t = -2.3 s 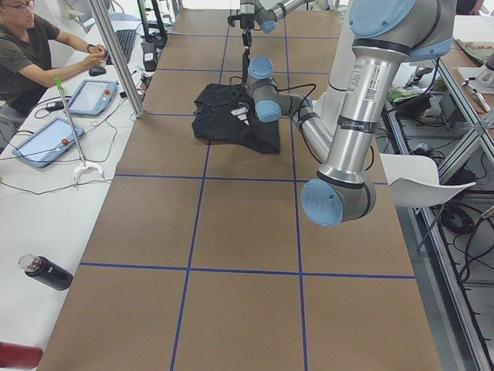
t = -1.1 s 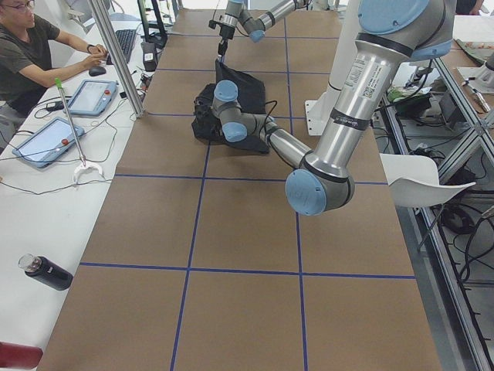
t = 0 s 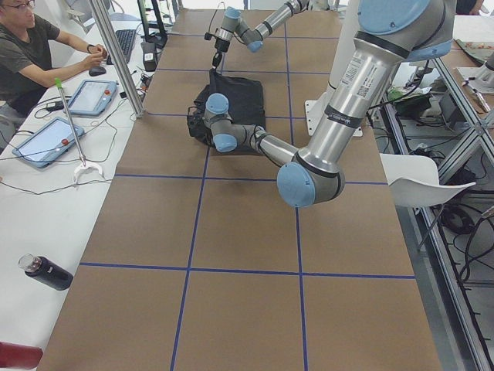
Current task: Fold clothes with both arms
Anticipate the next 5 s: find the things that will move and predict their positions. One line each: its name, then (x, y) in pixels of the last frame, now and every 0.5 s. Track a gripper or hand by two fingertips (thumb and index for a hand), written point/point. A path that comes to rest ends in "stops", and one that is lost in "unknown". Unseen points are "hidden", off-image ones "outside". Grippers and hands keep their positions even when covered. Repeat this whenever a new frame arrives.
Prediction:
hand on the left: (100, 54)/(106, 56) (100, 54)/(106, 56) (100, 54)/(106, 56) (100, 54)/(106, 56) (100, 58)/(106, 60) (99, 65)/(106, 68) stops
robot's left gripper: (209, 139)/(209, 138) (208, 139)/(208, 138) (207, 138)/(207, 137) (206, 140)/(204, 125) (203, 138)/(200, 120) (205, 139)/(202, 120) (212, 140)/(210, 120) (217, 138)/(214, 118) stops
robot's right gripper: (214, 72)/(215, 72) (214, 72)/(215, 72) (213, 72)/(214, 72) (211, 70)/(214, 69) (212, 68)/(216, 67) (215, 66)/(219, 65) (227, 67)/(229, 66) (244, 70)/(246, 69) (255, 77)/(257, 75) (258, 80)/(260, 77) (261, 84)/(263, 80)

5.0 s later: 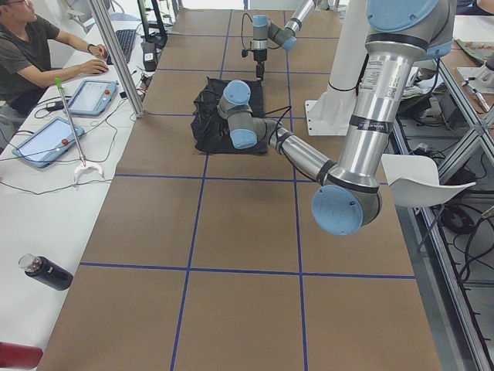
black T-shirt: (230, 117) (230, 117) (230, 117) (230, 117) (230, 117) (230, 117) (230, 117) (230, 117) (235, 116) (239, 115) (253, 111)
robot's right gripper: (261, 84)/(263, 80) (263, 85)/(264, 82) (266, 83)/(266, 83) (266, 82)/(266, 82) (265, 83)/(266, 82) (262, 84)/(265, 79) (261, 86)/(263, 82) (262, 86)/(263, 84) (264, 83)/(264, 83) (273, 79)/(273, 79) (297, 76)/(297, 76)

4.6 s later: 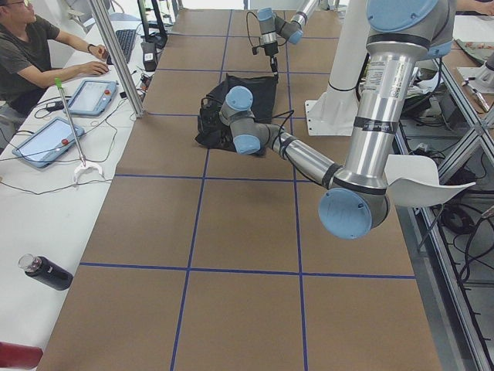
black T-shirt: (240, 114) (255, 110) (265, 109) stops
robot's left gripper: (222, 143)/(219, 123) (222, 144)/(219, 124) (223, 145)/(219, 125) (225, 143)/(222, 123) (241, 140)/(237, 121) (252, 148)/(247, 129) (264, 145)/(258, 128) (262, 149)/(256, 132) (262, 152)/(256, 135) stops
robot's right gripper: (278, 78)/(278, 78) (301, 76)/(301, 76) (317, 77)/(317, 77) (305, 74)/(306, 72) (272, 60)/(277, 60) (260, 55)/(264, 56) (257, 55)/(262, 56) stops

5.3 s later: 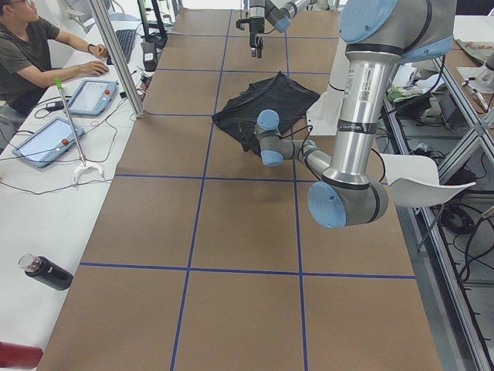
black T-shirt: (267, 111) (267, 111) (267, 111) (267, 111) (266, 111) (264, 112) (256, 114) (248, 116) (241, 118) (233, 120) (229, 122)
robot's left gripper: (262, 154)/(256, 138) (261, 154)/(256, 139) (261, 152)/(256, 139) (259, 147)/(258, 144) (258, 145)/(258, 145) (248, 147)/(248, 147) (228, 143)/(228, 143) (204, 136)/(204, 136) (187, 128)/(187, 128) (177, 128)/(177, 127) (174, 133)/(171, 117)

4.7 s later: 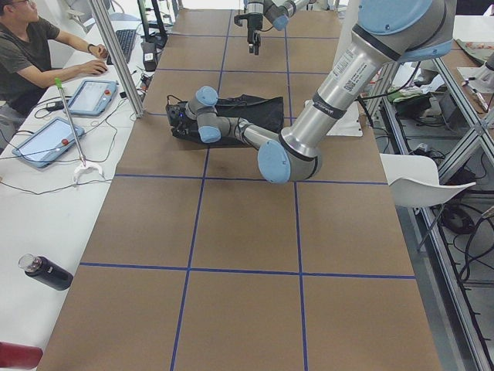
hand on the right: (99, 57)/(106, 59) (99, 57)/(105, 59) (99, 57)/(105, 59) (98, 58)/(105, 60) (104, 53)/(111, 54) (114, 41)/(122, 40) (119, 37)/(128, 35) (120, 38)/(129, 36) (109, 48)/(117, 48) (97, 59)/(103, 61) (98, 59)/(104, 61)
robot's left gripper: (177, 132)/(175, 123) (174, 136)/(173, 118) (184, 141)/(185, 122) (193, 145)/(194, 125) (196, 147)/(197, 127) (197, 147)/(198, 127) (198, 146)/(199, 126) (199, 144)/(200, 124) stops
robot's right gripper: (253, 52)/(257, 54) (247, 57)/(252, 58) (241, 70)/(244, 67) (253, 89)/(252, 81) (265, 98)/(261, 87) (269, 100)/(264, 89) (270, 100)/(265, 89) (270, 99)/(265, 88) (267, 97)/(262, 86) (265, 95)/(260, 84) (263, 94)/(258, 84)

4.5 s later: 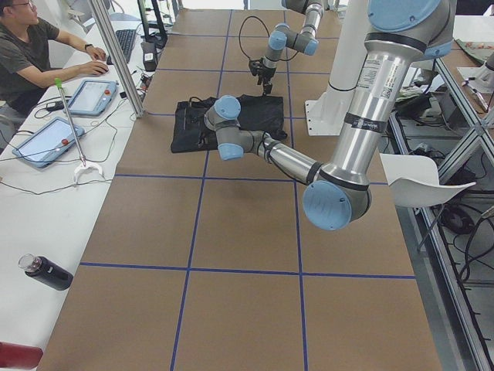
robot's right gripper: (265, 95)/(260, 84) (263, 94)/(258, 83) (258, 102)/(254, 91) (258, 103)/(254, 92) (260, 102)/(255, 91) (265, 99)/(260, 89) (269, 101)/(265, 93) (271, 101)/(269, 96) (271, 101)/(269, 97) (268, 98)/(266, 95) (267, 98)/(265, 93)

